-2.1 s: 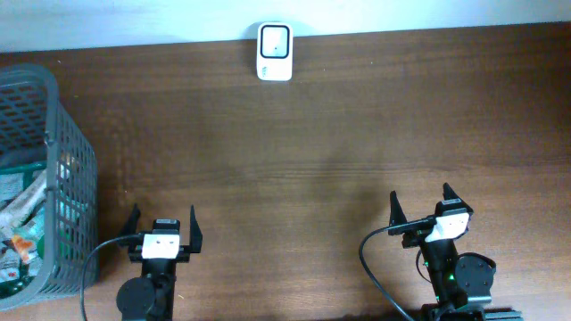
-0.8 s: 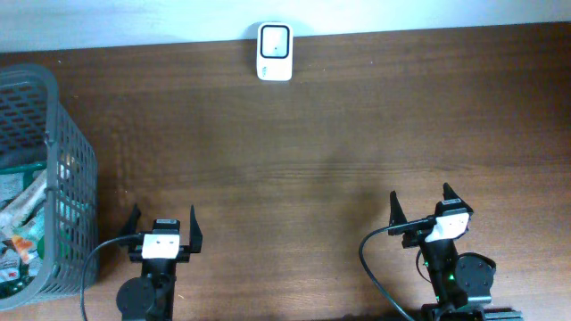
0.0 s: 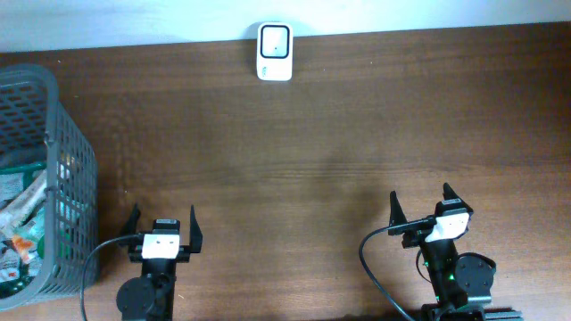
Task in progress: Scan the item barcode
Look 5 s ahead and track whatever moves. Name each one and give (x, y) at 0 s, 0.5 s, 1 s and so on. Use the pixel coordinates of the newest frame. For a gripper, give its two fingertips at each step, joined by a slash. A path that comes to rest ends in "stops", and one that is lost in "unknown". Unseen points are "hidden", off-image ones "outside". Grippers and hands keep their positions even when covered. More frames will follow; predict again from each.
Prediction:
green-lidded jar: (50, 244) (50, 244) (50, 244) (50, 244) (50, 244) (49, 243) (36, 229) (30, 213) (125, 188) (220, 162) (289, 144)
robot's left gripper: (139, 205)/(191, 207) (139, 205)/(191, 207) (144, 199)/(196, 206) (136, 112)/(191, 126) outside/(42, 113) (12, 263)/(35, 214) (49, 261)/(71, 220) outside/(11, 188) (160, 88)/(193, 77) (277, 132)/(302, 132) (223, 71)/(267, 65)

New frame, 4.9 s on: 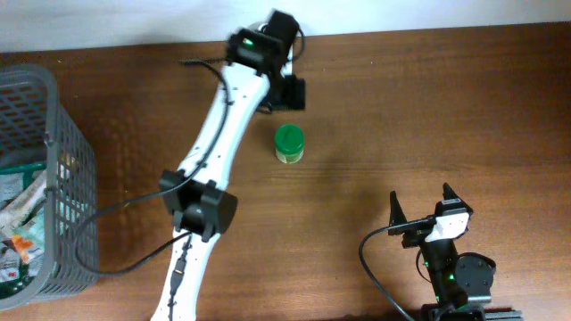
small teal wipes packet: (36, 226) (36, 226) (36, 226) (36, 226) (34, 198) (120, 140) (229, 161) (273, 177) stops
small orange packet: (25, 248) hidden (25, 248) (25, 248) (29, 243) hidden (29, 242) stops
robot's left gripper: (266, 112)/(305, 110) (12, 90)/(63, 57) (9, 242)/(31, 199) (30, 241)/(51, 208) (46, 222)/(47, 221) (54, 139)/(55, 138) (258, 168)/(260, 167) (171, 111)/(208, 103) outside/(15, 163) (10, 208)/(58, 200) (38, 188)/(43, 188)

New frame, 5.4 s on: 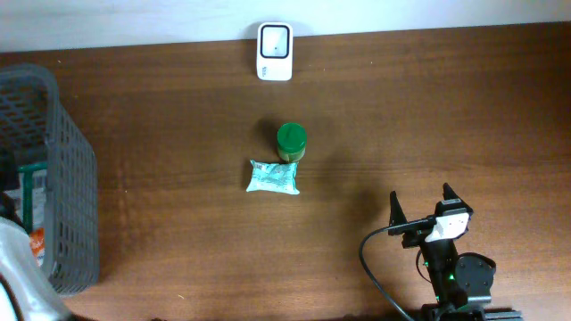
white tube with gold cap: hidden (169, 103) (201, 158) (227, 174) (232, 175) stops
small orange packet: (35, 243) (32, 246) (34, 245) hidden (34, 248) (72, 220) (119, 185) (167, 150) (203, 165) (209, 166) (209, 166)
robot's left gripper: outside (162, 102)/(166, 103) (199, 171)/(201, 170) (172, 123)/(217, 116) outside/(14, 197) (37, 248)/(46, 240) outside (168, 136)/(168, 136) (181, 155)/(218, 150) outside/(7, 152) (17, 244)/(63, 222)

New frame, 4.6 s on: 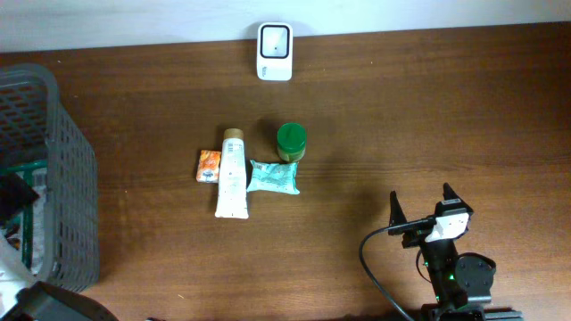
green-lidded jar: (291, 142) (291, 142) (291, 142) (291, 142) (291, 142) (291, 142) (291, 142) (291, 142) (291, 142) (288, 141) (278, 138)
large flat green package: (21, 228) (21, 228) (21, 228) (21, 228) (96, 32) (179, 86) (262, 140) (328, 184) (328, 184) (324, 182) (312, 173)
robot's left gripper: outside/(18, 189) (18, 242)/(64, 222) (26, 231)/(57, 217) (41, 220)/(41, 220) (95, 71)/(95, 71) (348, 153)/(348, 153) (307, 119)/(352, 120) (154, 107)/(201, 113) stops
robot's right gripper: (394, 194)/(441, 186) (394, 194)/(441, 186) (395, 194)/(441, 186) (394, 194)/(441, 186) (395, 194)/(441, 186) (394, 194)/(441, 186) (395, 194)/(441, 186) (391, 195)/(437, 186) (368, 184)/(403, 177) (346, 190)/(366, 198) (316, 152)/(328, 159)

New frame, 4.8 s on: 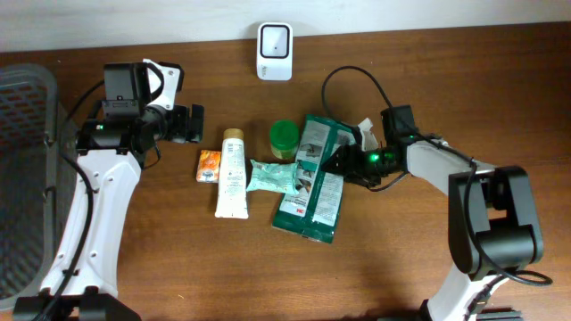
green-lidded jar: (284, 139) (269, 137) (269, 137) (269, 137) hidden hidden (269, 137) stops
large flat green package: (316, 178) (307, 166) (335, 133) (312, 132) (286, 110) (298, 64) (319, 46) (314, 47) (327, 37) (399, 115) (422, 149)
robot's left gripper: (157, 109)/(203, 115) (157, 109)/(203, 115) (157, 109)/(203, 115) (157, 109)/(203, 115) (107, 118)/(155, 115) stops
robot's right gripper: (324, 170)/(341, 178) (297, 161)/(307, 165) (333, 139)/(333, 139) (308, 137)/(308, 137) (301, 133)/(301, 133) (310, 39)/(310, 39) (315, 53)/(316, 53) (313, 51)/(313, 51) (316, 32)/(316, 32) (443, 110)/(444, 110) (398, 108)/(435, 119)

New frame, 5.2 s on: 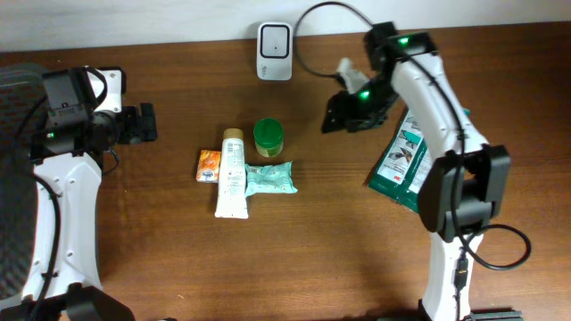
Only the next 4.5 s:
green-lidded jar: (269, 137) (269, 137) (273, 134) (273, 131) (315, 130) (325, 134) (322, 134) (305, 135) (295, 121) (284, 107)
robot's right gripper: (327, 129)/(349, 129) (252, 137)/(283, 119) (260, 140)/(283, 128) (270, 134)/(279, 123) (306, 116)/(328, 116) (306, 128)/(345, 123) (318, 140)/(335, 126) (292, 127)/(319, 140) (299, 128)/(320, 134) (285, 89)/(295, 108)

